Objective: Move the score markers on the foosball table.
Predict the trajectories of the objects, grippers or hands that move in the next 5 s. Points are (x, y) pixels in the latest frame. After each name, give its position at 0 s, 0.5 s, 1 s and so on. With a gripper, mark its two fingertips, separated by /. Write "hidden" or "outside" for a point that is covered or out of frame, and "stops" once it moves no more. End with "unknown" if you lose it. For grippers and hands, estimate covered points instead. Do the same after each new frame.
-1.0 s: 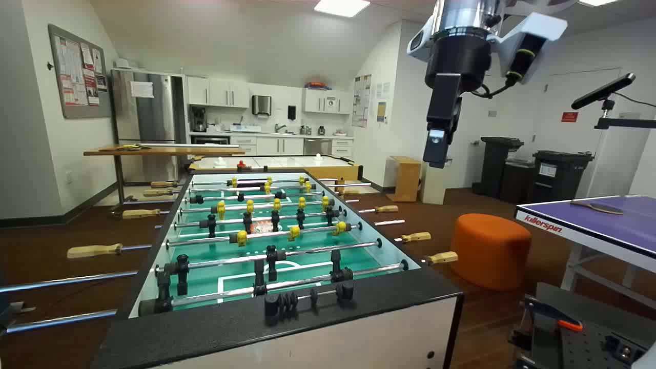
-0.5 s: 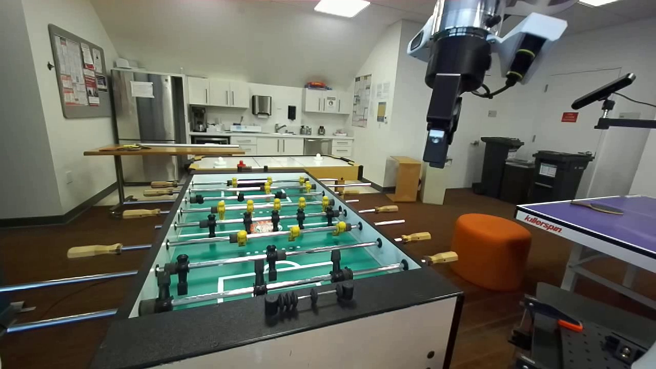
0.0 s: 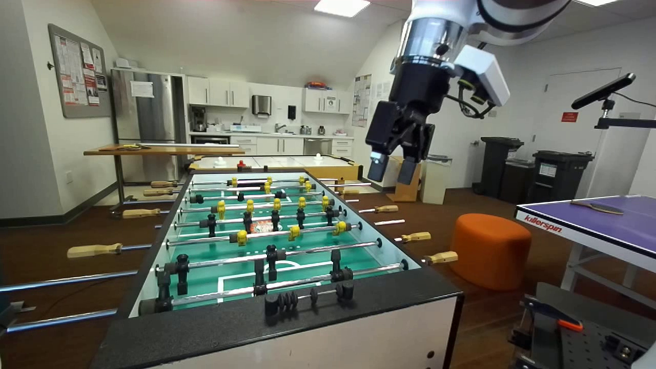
gripper: (400, 183)/(374, 181) (363, 217)/(323, 220) (333, 238)/(290, 244) (311, 249)/(290, 252) (298, 250)/(298, 250) (297, 256)/(297, 256) (287, 273)/(287, 273) (282, 286)/(282, 286) (278, 293)/(277, 293) stops

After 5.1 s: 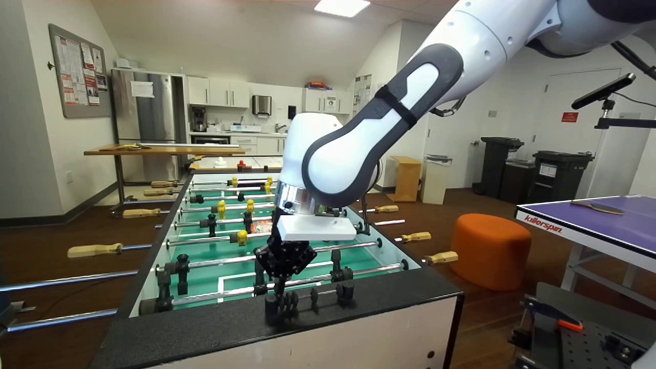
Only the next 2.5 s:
black score marker disc: (283, 302) (288, 301) (292, 301) (297, 300) (315, 296) (316, 296)
black score marker disc: (289, 301) (294, 300) (298, 299) (303, 299) (321, 295) (323, 295)
black score marker disc: (294, 300) (300, 298) (304, 298) (309, 297) (326, 294) (329, 294)
black score marker disc: (314, 296) (314, 296) (314, 296) (315, 296) (331, 293) (334, 293)
gripper: (278, 291)/(277, 291) (283, 290)/(282, 290) (287, 291)/(287, 291) (291, 292)/(291, 292) (311, 292)/(310, 292) (321, 282)/(321, 282)

